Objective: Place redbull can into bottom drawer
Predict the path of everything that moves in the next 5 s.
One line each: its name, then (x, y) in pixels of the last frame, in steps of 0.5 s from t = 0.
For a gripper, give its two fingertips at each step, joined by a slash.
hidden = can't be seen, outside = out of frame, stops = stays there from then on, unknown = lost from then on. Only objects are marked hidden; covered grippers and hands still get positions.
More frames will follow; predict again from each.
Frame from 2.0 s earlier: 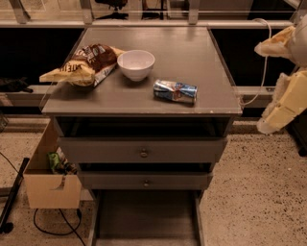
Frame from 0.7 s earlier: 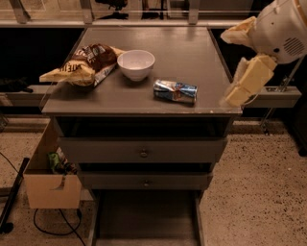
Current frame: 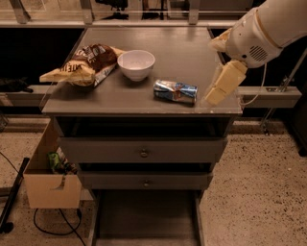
white robot gripper with yellow fingers: (204, 103)/(209, 45) (194, 101)/(203, 49) (188, 101)/(198, 50) (181, 104)/(192, 53) (173, 108)/(183, 59) (179, 103)/(191, 58) (182, 103)/(194, 61) (182, 104)/(193, 68) (181, 96)/(186, 79) stops

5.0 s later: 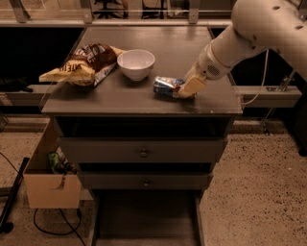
blue and silver Red Bull can: (175, 88) (184, 79) (206, 66) (221, 92) (229, 125) (224, 128) (216, 136) (187, 175) (174, 201) (165, 212) (165, 208)
white robot gripper with yellow fingers: (180, 94)/(184, 79) (191, 86)/(194, 70) (215, 76)/(219, 57) (229, 106)/(236, 83) (236, 139)/(244, 116) (230, 142)/(238, 119) (221, 149)/(230, 127) (193, 188)/(201, 168) (179, 214)/(187, 193) (171, 223)/(178, 204) (170, 218)/(176, 201)

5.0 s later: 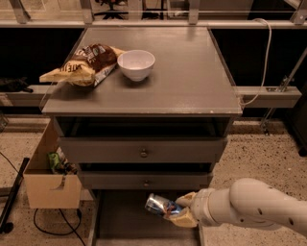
blue and silver Red Bull can: (165, 208) (165, 209) (165, 212) (170, 213) (168, 215) (164, 217) (158, 220) (157, 220) (156, 221) (157, 222) (160, 225)
white robot gripper with yellow fingers: (170, 218)/(176, 201) (169, 219)/(176, 202) (168, 221)/(175, 206) (172, 221)/(178, 208) (171, 223)/(177, 210) (166, 224)/(172, 213) (160, 227)/(166, 216) (159, 227)/(165, 217) (158, 227)/(165, 217) (159, 228)/(166, 216) (159, 231)/(170, 212)

